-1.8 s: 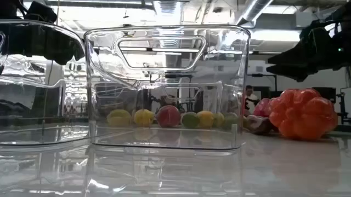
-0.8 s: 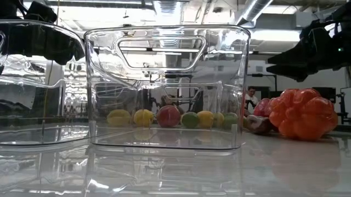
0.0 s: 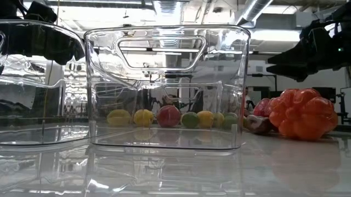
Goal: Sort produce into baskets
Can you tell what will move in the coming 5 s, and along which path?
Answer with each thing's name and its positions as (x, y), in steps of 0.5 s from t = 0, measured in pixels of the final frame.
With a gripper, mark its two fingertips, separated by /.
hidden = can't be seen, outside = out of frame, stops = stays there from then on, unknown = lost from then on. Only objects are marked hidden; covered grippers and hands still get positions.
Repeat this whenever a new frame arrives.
large yellow lemon: (119, 118) (119, 118) (119, 118) (119, 118) (119, 118) (119, 118) (119, 118) (119, 118) (121, 110) (125, 97) (132, 77)
robot's left gripper: (95, 52)/(91, 46) (95, 52)/(91, 46) (95, 55)/(91, 41) (95, 56)/(92, 41) (97, 54)/(93, 39) (115, 76)/(118, 69) (127, 91)/(132, 88) (122, 101)/(123, 101) (123, 112)/(120, 115) (119, 118)/(117, 121) (133, 77)/(131, 74)
robot's right gripper: (267, 65)/(266, 73) (267, 65)/(266, 73) (267, 65)/(266, 73) (267, 65)/(266, 73) (266, 49)/(265, 60) (266, 24)/(263, 39) (244, 11)/(242, 23) (222, 30)/(220, 40) (220, 36)/(218, 44) stops

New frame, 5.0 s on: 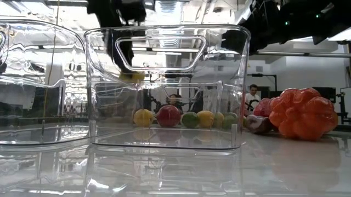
large yellow lemon: (132, 77) (111, 56) (104, 105) (97, 115) stops
small yellow lemon: (144, 118) (144, 118) (144, 118) (144, 118) (144, 118) (136, 99) (125, 76) (115, 53) (131, 93) (142, 118) (142, 118)
robot's left gripper: (133, 77)/(131, 74) (111, 62)/(104, 55) (128, 67)/(126, 63) (144, 101)/(140, 101) (148, 111)/(141, 112) (143, 117)/(139, 118) (145, 92)/(141, 92) (120, 57)/(111, 47) (130, 68)/(121, 60) (137, 89)/(134, 84) (146, 113)/(142, 106)
robot's right gripper: (220, 37)/(219, 46) (220, 37)/(219, 46) (219, 34)/(218, 44) (215, 44)/(215, 52) (216, 43)/(215, 51) (216, 43)/(215, 51) (216, 43)/(215, 51) (215, 42)/(215, 51) (215, 42)/(215, 51) (215, 40)/(215, 49) (215, 43)/(215, 52)

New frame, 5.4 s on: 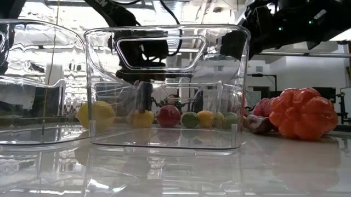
small yellow lemon: (141, 119) (138, 119) (137, 111) (132, 80) (115, 65) (90, 97) (75, 116) stops
red apple: (168, 116) (168, 116) (168, 116) (168, 116) (168, 116) (168, 116) (168, 116) (168, 116) (170, 116) (168, 95) (144, 53)
robot's left gripper: (147, 115)/(142, 114) (140, 117)/(135, 115) (137, 115)/(134, 114) (137, 72)/(134, 69) (123, 53)/(113, 41) (151, 68)/(146, 64) (167, 95)/(164, 93) (176, 106)/(173, 107) (169, 120)/(166, 120) (166, 107)/(163, 106) (150, 55)/(143, 44)

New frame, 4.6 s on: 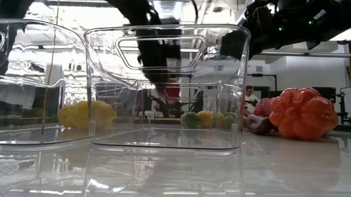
large yellow lemon: (94, 115) (94, 115) (94, 115) (12, 110) (21, 113) (22, 114) stops
small yellow lemon: (73, 116) (73, 116) (73, 116) (71, 115) (70, 115) (69, 115) (69, 115) (69, 115) stops
red apple: (168, 90) (138, 43) (114, 52) (108, 109) (104, 111) stops
small pale green fruit: (186, 119) (186, 119) (186, 119) (186, 119) (186, 119) (186, 119) (186, 119) (186, 118) (175, 65) (124, 72) (86, 100)
robot's left gripper: (166, 94)/(163, 92) (135, 55)/(126, 41) (111, 53)/(99, 45) (146, 59)/(140, 57) (176, 95)/(182, 94) (180, 113)/(191, 113) (179, 125)/(190, 127) (183, 122)/(190, 124) (182, 69)/(185, 67) (106, 59)/(98, 49) (119, 66)/(110, 59)

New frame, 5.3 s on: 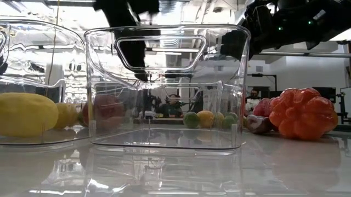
red apple: (103, 112) (103, 112) (104, 112) (104, 112) (104, 112) (104, 112) (104, 112) (95, 110) (87, 109) stops
green lime: (191, 120) (191, 120) (191, 120) (189, 120) (185, 120) (177, 80) (124, 53) hidden hidden hidden hidden
robot's left gripper: (146, 81)/(146, 80) (169, 102)/(170, 99) (194, 105)/(195, 108) (192, 122)/(194, 125) (182, 126)/(181, 128) (176, 85)/(175, 85) (108, 57)/(102, 48) (114, 60)/(104, 50) (170, 76)/(169, 76) (207, 102)/(208, 101) (205, 115)/(204, 120)

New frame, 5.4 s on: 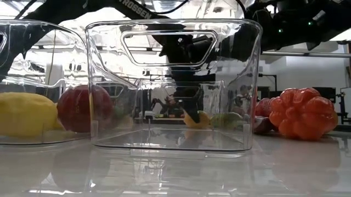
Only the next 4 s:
orange-yellow citrus fruit: (197, 120) (189, 80) (116, 59) hidden hidden hidden hidden hidden hidden
green cucumber: (225, 120) (225, 120) (225, 120) (225, 120) (225, 120) (217, 101) (202, 69) (188, 37) (183, 105)
robot's left gripper: (199, 118)/(197, 121) (190, 80)/(189, 79) (122, 64)/(115, 53) (116, 70)/(109, 68) (122, 51)/(115, 50) (109, 25)/(102, 15) outside outside outside
robot's right gripper: (216, 45)/(215, 53) (216, 45)/(215, 53) (216, 47)/(216, 55) (217, 64)/(219, 69) (223, 111)/(232, 110) (226, 120)/(231, 120) (209, 52)/(210, 57) (186, 4)/(185, 23) (207, 59)/(214, 60)

